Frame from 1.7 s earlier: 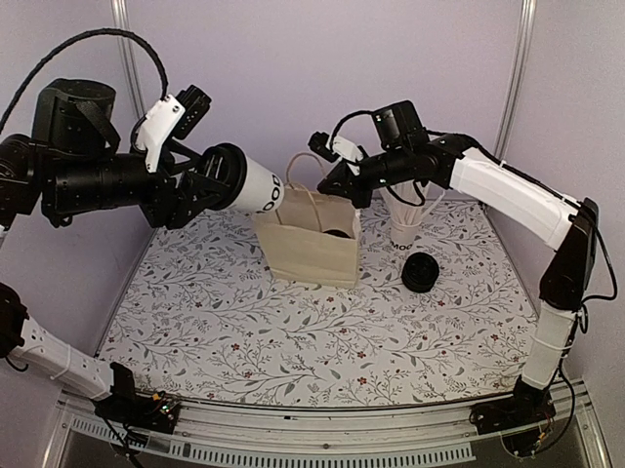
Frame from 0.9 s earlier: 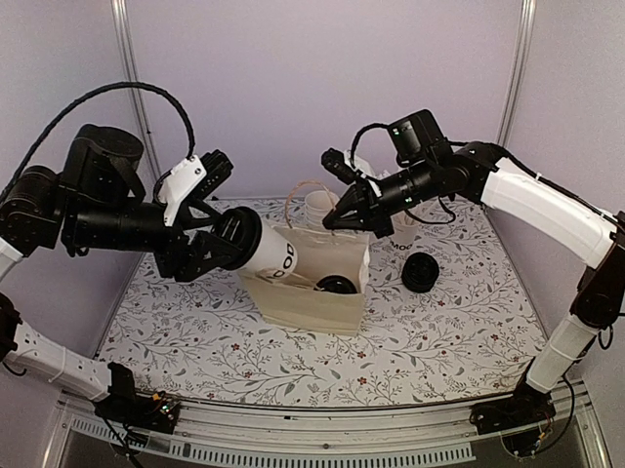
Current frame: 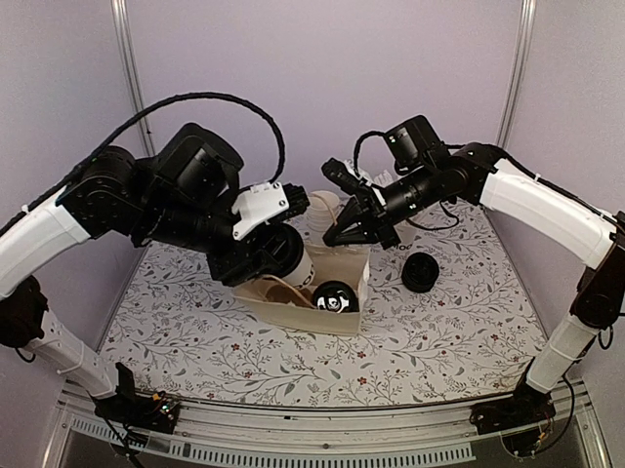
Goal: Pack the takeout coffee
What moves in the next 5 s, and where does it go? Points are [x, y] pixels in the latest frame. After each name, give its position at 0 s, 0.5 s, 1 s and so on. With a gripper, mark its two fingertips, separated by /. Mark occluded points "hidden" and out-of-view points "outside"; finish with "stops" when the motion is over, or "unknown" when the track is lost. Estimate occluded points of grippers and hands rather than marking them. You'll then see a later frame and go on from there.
cream paper bag with handles: [306, 289] [312, 301] [319, 314] [321, 306] [324, 296] [328, 289] [324, 289] [326, 291] [329, 295] [325, 295] [323, 292]
white coffee cup with black lid: [287, 256] [291, 277] [294, 297] [303, 298] [314, 287] [320, 279] [307, 272] [312, 273] [316, 278] [315, 276] [316, 267]
white coffee cup with black lid: [335, 302] [339, 313] [343, 324] [347, 320] [351, 308] [356, 304] [343, 313] [343, 314] hidden hidden [336, 312]
brown cardboard cup carrier: [310, 304] [318, 309] [326, 314] [330, 312] [335, 307] [339, 310] [330, 311] hidden hidden hidden hidden
robot's left gripper: [264, 231]/[276, 268] [274, 258]/[281, 296] [282, 267]/[284, 307] [293, 268]/[293, 306] [304, 257]/[306, 291] [313, 254]/[316, 286] [297, 244]/[303, 274] [304, 246]/[310, 274] [307, 254]/[313, 280] [306, 252]/[314, 278] [305, 243]/[316, 267]
robot's right gripper: [326, 242]/[326, 242] [327, 261]/[327, 261] [329, 271]/[328, 270] [335, 258]/[333, 255] [339, 246]/[336, 242] [352, 241]/[345, 225] [365, 247]/[357, 222] [369, 260]/[361, 237] [370, 268]/[361, 245] [374, 271]/[362, 249] [378, 306]/[367, 285]

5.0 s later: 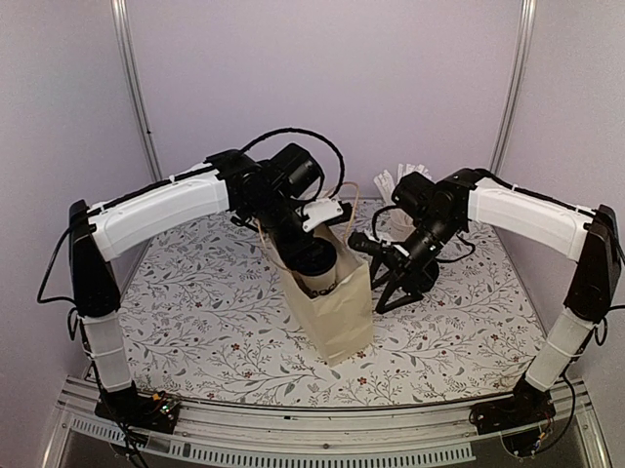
cream paper bag with handles: [323, 292] [314, 292] [316, 285] [318, 280] [321, 273] [319, 257] [322, 262] [324, 266] [331, 254] [338, 249] [343, 247]
white coffee cup with black lid: [316, 266] [312, 261] [319, 252] [324, 248] [322, 240] [316, 226] [317, 232] [316, 239] [312, 228] [312, 207] [311, 183]
white coffee cup with black lid: [336, 312] hidden hidden hidden hidden hidden hidden hidden [350, 276] hidden hidden
robot's left gripper: [305, 242]/[316, 266] [304, 241]/[319, 262] [311, 229]/[329, 247] [316, 229]/[337, 245] [314, 222]/[336, 239] [297, 205]/[320, 221] [297, 212]/[321, 227] [297, 218]/[320, 233] [283, 216]/[305, 233] [285, 183]/[307, 200] [277, 164]/[301, 180]
robot's right gripper: [378, 312]/[367, 290] [373, 341]/[361, 317] [384, 333]/[376, 311] [373, 361]/[362, 336] [388, 324]/[379, 297] [373, 251]/[365, 215] [339, 207]/[343, 187] [324, 194]/[326, 191] [331, 180]/[331, 179] [336, 177]/[345, 167] [342, 197]/[354, 186]

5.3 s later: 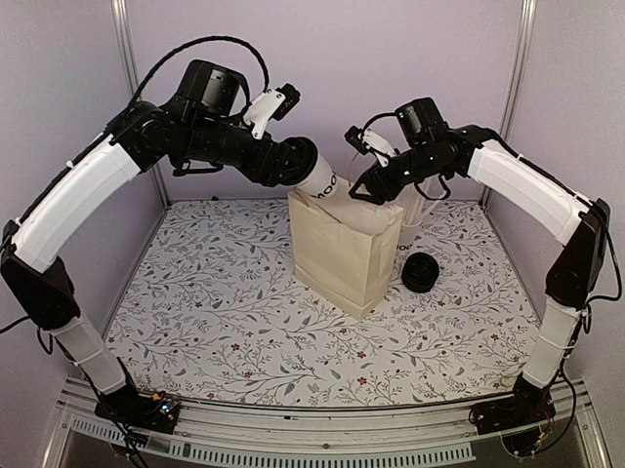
cream paper bag with handles: [345, 247] [345, 247] [343, 247] [332, 252] [323, 257] [328, 266] [321, 293] [322, 295] [324, 297] [324, 289] [324, 271]
white coffee cup with black lid: [309, 169] [307, 152] [302, 147] [284, 156] [258, 169] [246, 169] [245, 174] [247, 184] [249, 194] [257, 199] [271, 198]
white coffee cup with black lid: hidden hidden hidden hidden [351, 275] [354, 272] [347, 284] [347, 286] [347, 288] [345, 284] [342, 275]
robot's left gripper: [277, 152]/[300, 167] [274, 133]/[298, 149] [270, 130]/[294, 147] [250, 140]/[273, 159] [219, 154]/[242, 174] [212, 153]/[235, 173] [206, 158]/[229, 178] [211, 166]/[232, 188] [217, 178]/[237, 202] [217, 169]/[238, 193] [229, 171]/[248, 198]
robot's right gripper: [351, 195]/[364, 182] [361, 193]/[374, 179] [368, 200]/[372, 196] [356, 210]/[357, 208] [336, 222]/[336, 221] [335, 218]/[335, 215] [332, 274]/[330, 250] [333, 255]/[334, 248] [327, 264]/[326, 262] [323, 222]/[323, 222] [318, 208]/[318, 206]

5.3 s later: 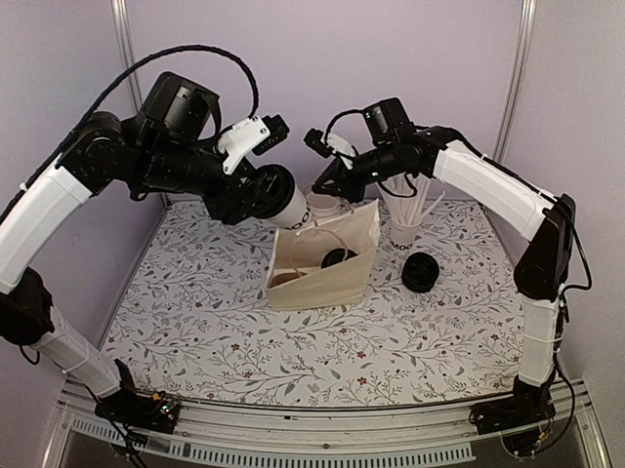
cream paper bag with handles: [323, 259] [323, 257] [321, 254] [317, 252] [317, 253] [316, 260] [305, 284] [304, 287] [299, 290] [292, 295] [291, 296]
white coffee cup with black lid: [280, 198] [283, 184] [285, 180] [287, 192] [293, 203] [292, 219] [282, 246] [275, 264] [269, 278] [266, 293] [265, 294]
robot's left gripper: [255, 176]/[273, 205] [254, 150]/[273, 181] [259, 162]/[277, 194] [263, 171]/[280, 200] [273, 183]/[289, 209] [271, 198]/[286, 223] [265, 225]/[279, 250] [271, 244]/[285, 270] [264, 257]/[278, 284] [260, 273]/[273, 299] [259, 274]/[272, 300]
robot's right gripper: [315, 190]/[316, 188] [311, 187]/[313, 183] [314, 174]/[324, 157] [332, 176]/[333, 153] [318, 213]/[318, 209] [299, 240]/[299, 240] [293, 256]/[293, 256] [292, 263]/[292, 262] [290, 273]/[290, 271] [290, 277]/[290, 275] [290, 278]/[289, 276]

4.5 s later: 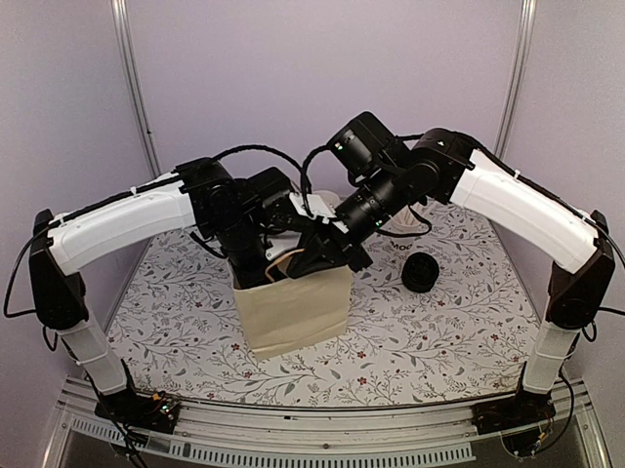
cream paper bag with handles: [292, 295] [291, 296] [290, 296] [290, 296] [290, 295] [287, 295] [281, 295] [276, 295] stops
white coffee cup with black lid: [266, 293] [265, 294] [281, 250] [280, 236] [276, 257] [267, 287] [260, 298] [259, 299] hidden hidden hidden
robot's left gripper: [260, 273]/[273, 299] [259, 273]/[272, 300] [258, 226]/[276, 256] [252, 212]/[270, 243] [254, 236]/[269, 265] [256, 265]/[269, 293] [252, 272]/[268, 302] [251, 259]/[271, 295] [252, 215]/[274, 251] [209, 140]/[246, 172] [168, 163]/[206, 174]
robot's right gripper: [290, 277]/[290, 275] [290, 278]/[289, 276] [288, 280]/[286, 275] [289, 281]/[281, 258] [301, 278]/[290, 244] [307, 269]/[296, 235] [307, 270]/[296, 235] [307, 270]/[296, 235] [308, 269]/[297, 235] [374, 192]/[378, 173] [429, 180]/[443, 174]

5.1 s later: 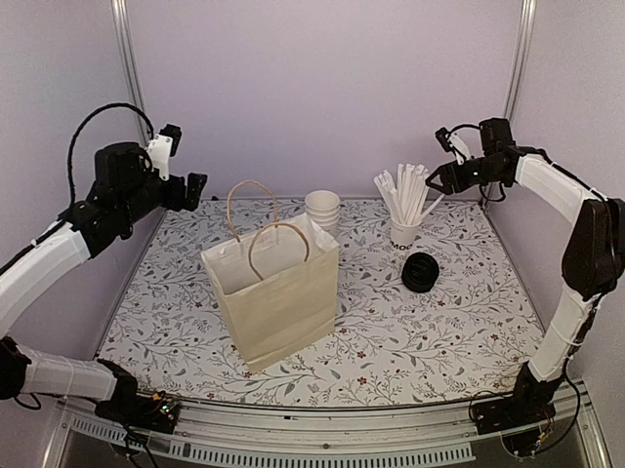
white paper-wrapped straw: [421, 217] [417, 221] [417, 221] [418, 220] [417, 221] [416, 222] [417, 221] [417, 219] [424, 196] [402, 149] [334, 201]
robot's right gripper: [427, 182]/[441, 177] [429, 197]/[443, 193] [433, 196]/[445, 193] [439, 195]/[447, 193] [437, 199]/[442, 198] [436, 202]/[441, 201] [438, 199]/[445, 198] [437, 196]/[437, 196] [449, 163]/[449, 163] [445, 123]/[445, 123] [378, 162]/[378, 162]

